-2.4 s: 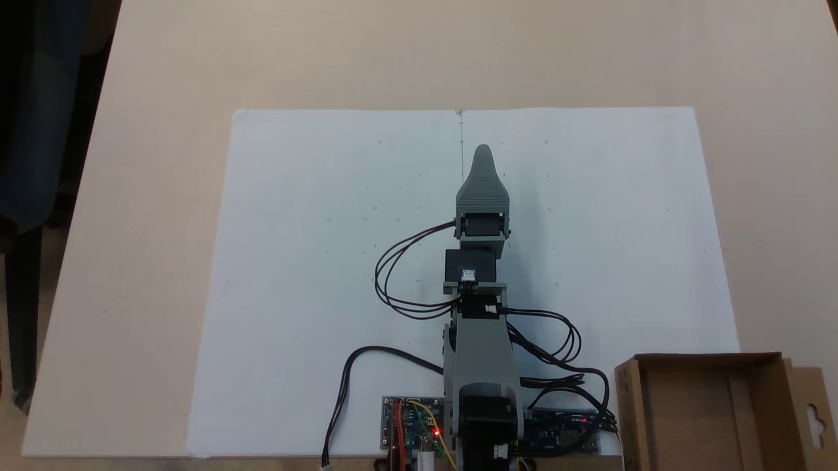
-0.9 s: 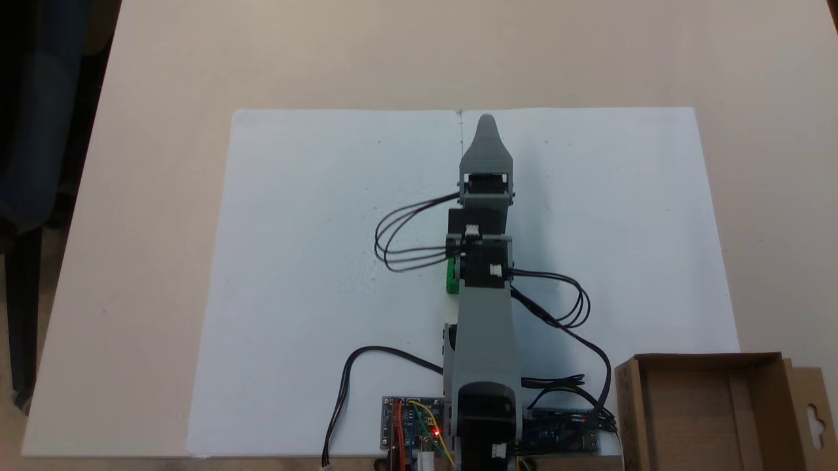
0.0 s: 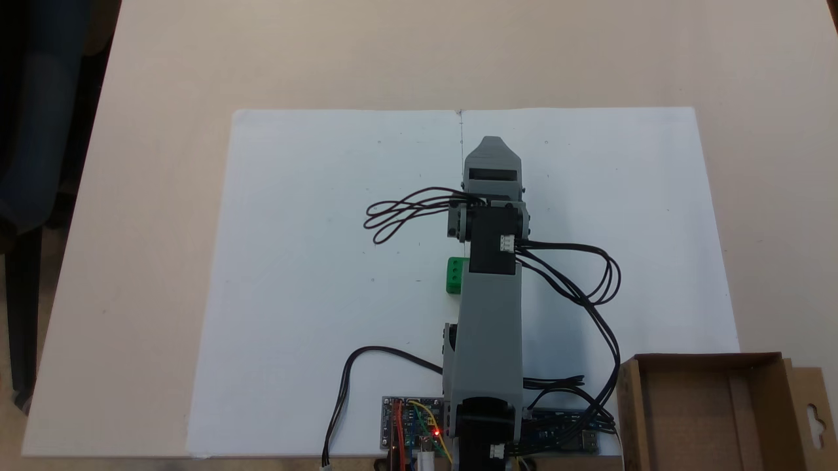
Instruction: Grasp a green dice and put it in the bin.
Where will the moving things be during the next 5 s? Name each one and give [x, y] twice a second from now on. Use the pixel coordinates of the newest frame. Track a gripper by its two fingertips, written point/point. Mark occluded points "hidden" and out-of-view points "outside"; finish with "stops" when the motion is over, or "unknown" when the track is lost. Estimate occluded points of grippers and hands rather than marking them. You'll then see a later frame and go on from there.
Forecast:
gray robot gripper: [492, 137]/[491, 149] [488, 188]/[487, 200] [483, 232]/[484, 247] [478, 241]/[480, 275] [472, 238]/[476, 287] [468, 236]/[473, 292] [466, 238]/[471, 294] [466, 246]/[471, 298] [467, 259]/[471, 298] [468, 263]/[472, 296] [493, 254]/[493, 285]

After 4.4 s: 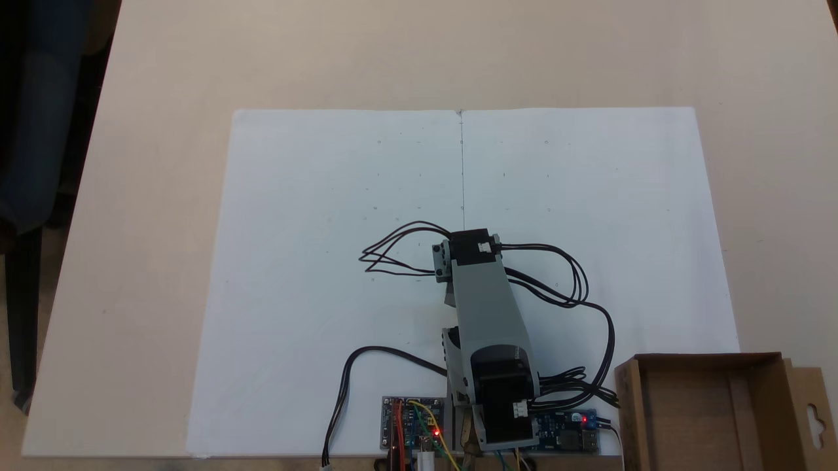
green dice: hidden hidden hidden hidden hidden [707, 406] [708, 436] [686, 411] stops
gray robot gripper: [467, 264]/[471, 297] [469, 260]/[473, 293] [592, 228]/[576, 252] [676, 247]/[646, 260] [725, 346]/[692, 346] [755, 395]/[707, 387] [773, 390]/[714, 381] [763, 293]/[700, 305] [668, 188]/[627, 223] [594, 107]/[572, 153] [555, 77]/[546, 109]

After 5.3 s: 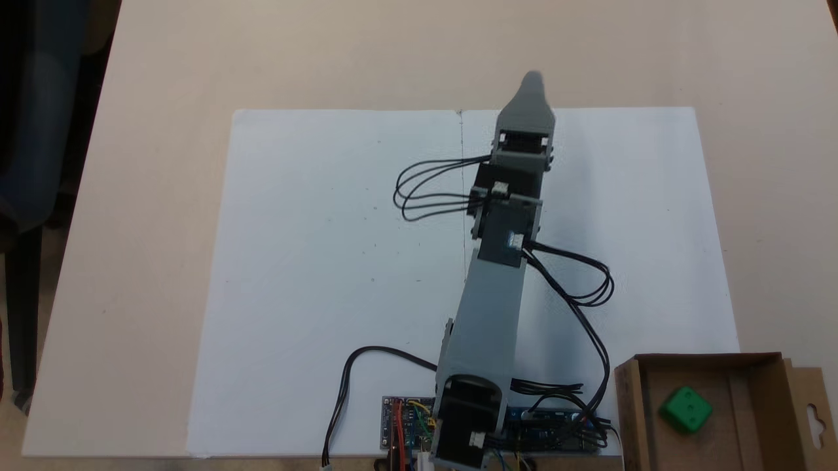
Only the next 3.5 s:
gray robot gripper: [534, 72]/[530, 92] [501, 121]/[501, 129] [493, 143]/[493, 150] [483, 145]/[483, 151] stops

